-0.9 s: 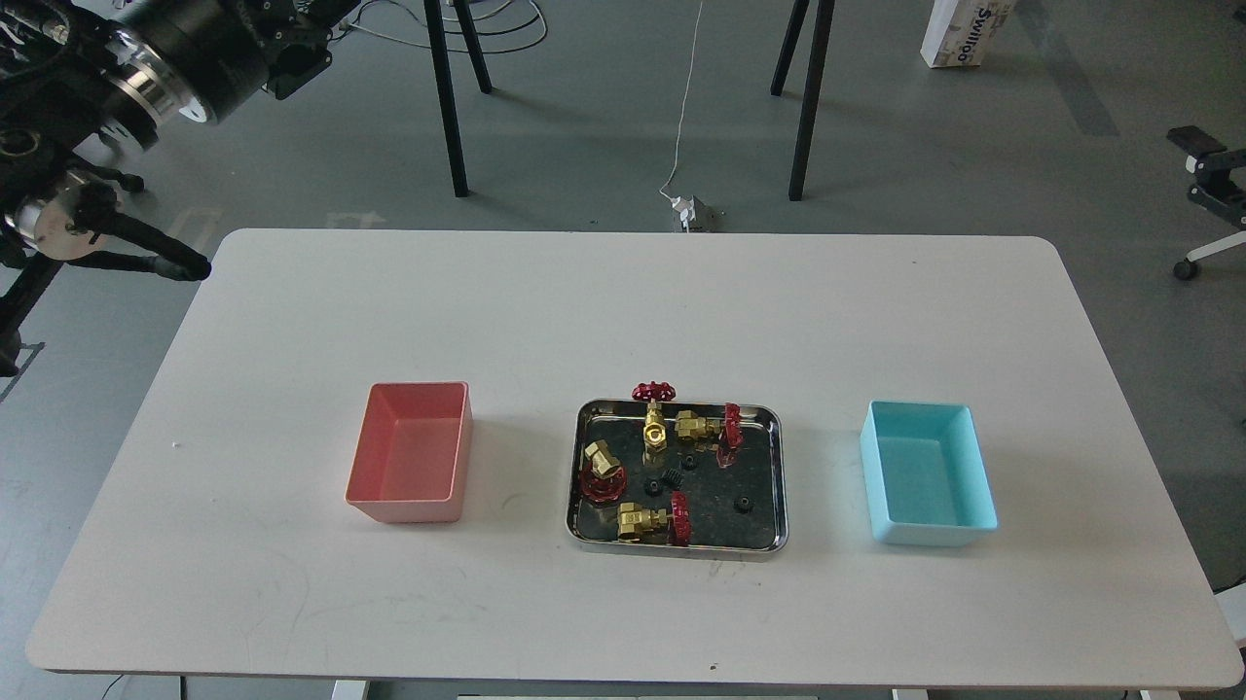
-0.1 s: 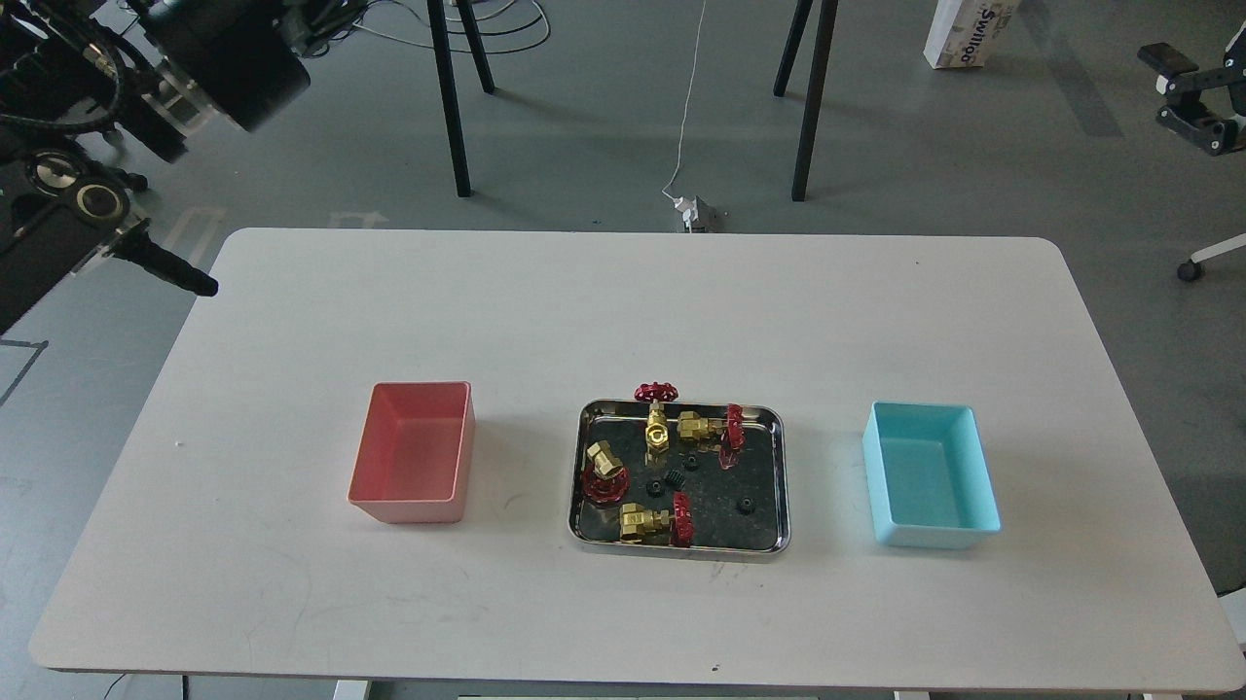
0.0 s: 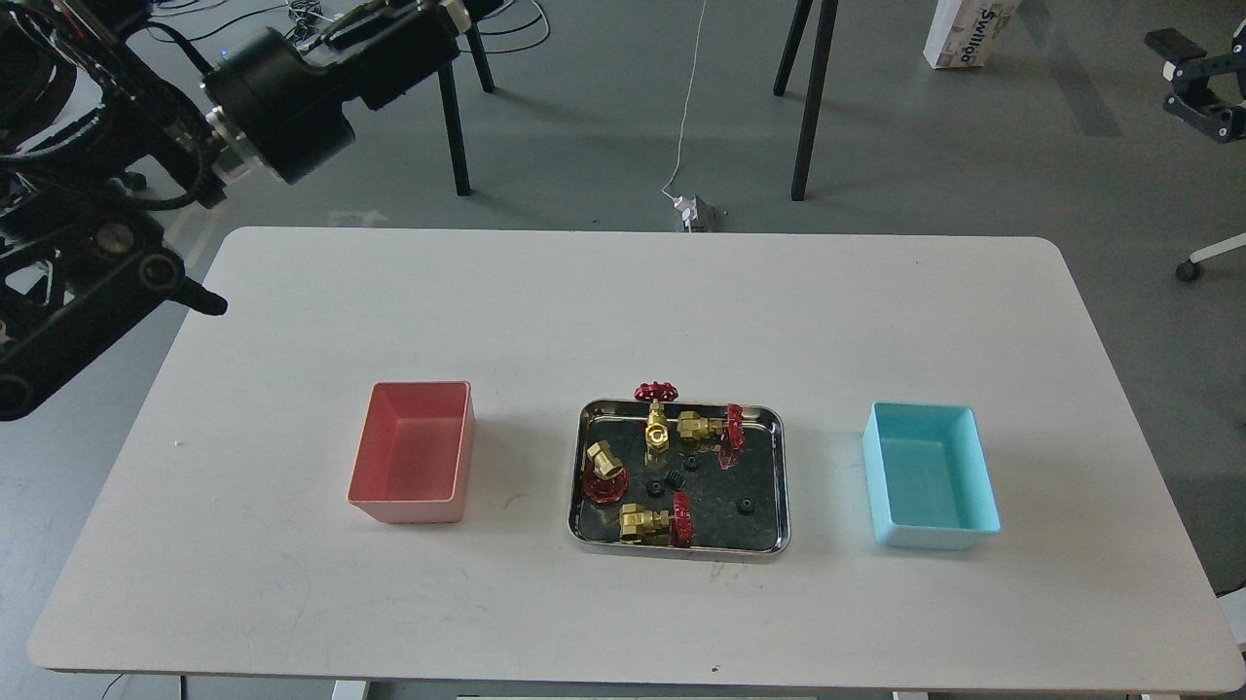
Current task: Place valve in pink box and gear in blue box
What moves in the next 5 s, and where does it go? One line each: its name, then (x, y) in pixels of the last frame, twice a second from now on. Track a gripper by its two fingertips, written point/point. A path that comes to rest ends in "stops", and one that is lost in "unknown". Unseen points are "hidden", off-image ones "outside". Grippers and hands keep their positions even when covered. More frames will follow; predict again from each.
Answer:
brass valve with red handwheel: (604, 471) (604, 471) (604, 471) hidden (604, 471) (604, 471) (515, 360) (418, 388) (414, 410) (418, 446) (419, 447)
robot's left gripper: (487, 1)/(437, 3) (643, 314)/(590, 233) (691, 456)/(644, 392) (658, 466)/(610, 409) (641, 473)/(600, 425) (620, 468)/(612, 459) (567, 356)/(557, 347) (406, 383)/(394, 374) (435, 416)/(391, 389) (413, 261)/(348, 262) outside
robot's right gripper: outside/(1154, 28) outside outside outside outside outside outside outside outside outside/(1044, 5) (716, 327)/(781, 326)

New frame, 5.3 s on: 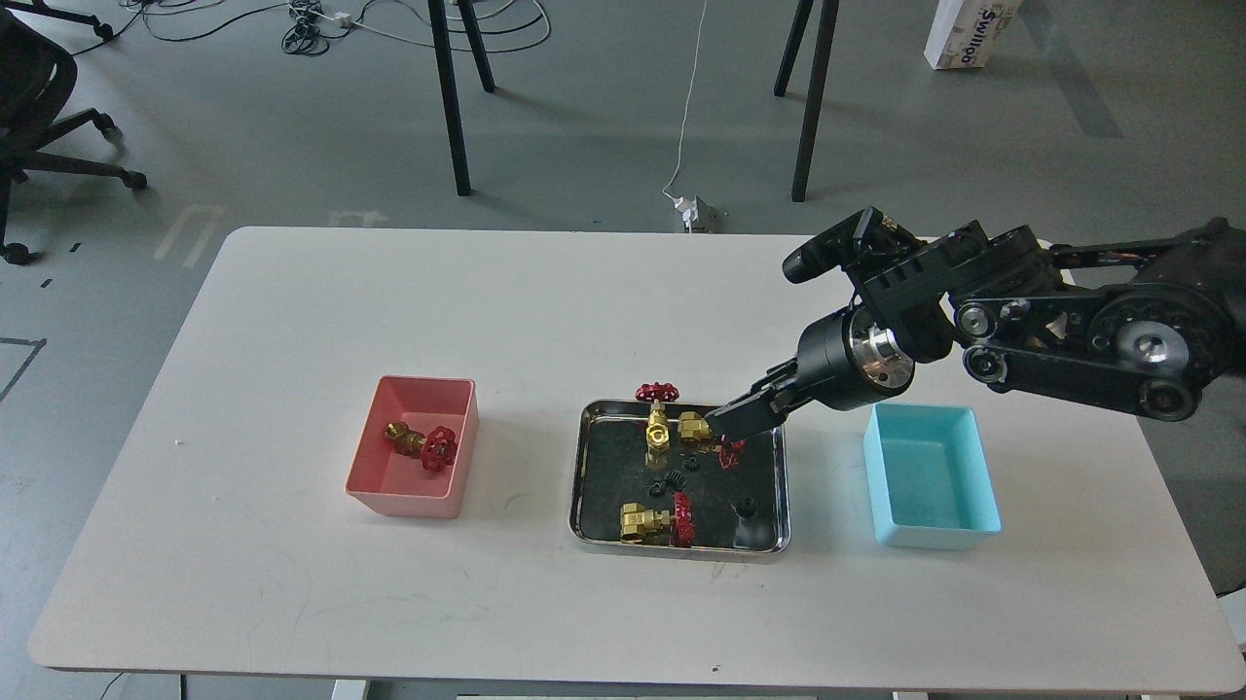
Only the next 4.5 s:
small black gear: (746, 506) hidden hidden hidden hidden hidden (730, 541) (809, 505) (921, 455) (942, 463)
robot's right gripper: (711, 424)/(768, 384) (731, 531)/(772, 474) (722, 538)/(759, 487) (725, 527)/(758, 483) (712, 530)/(738, 495) (725, 529)/(751, 493) (735, 515)/(740, 507) (732, 399)/(737, 394) (940, 426)/(949, 421) (914, 462)/(966, 442)

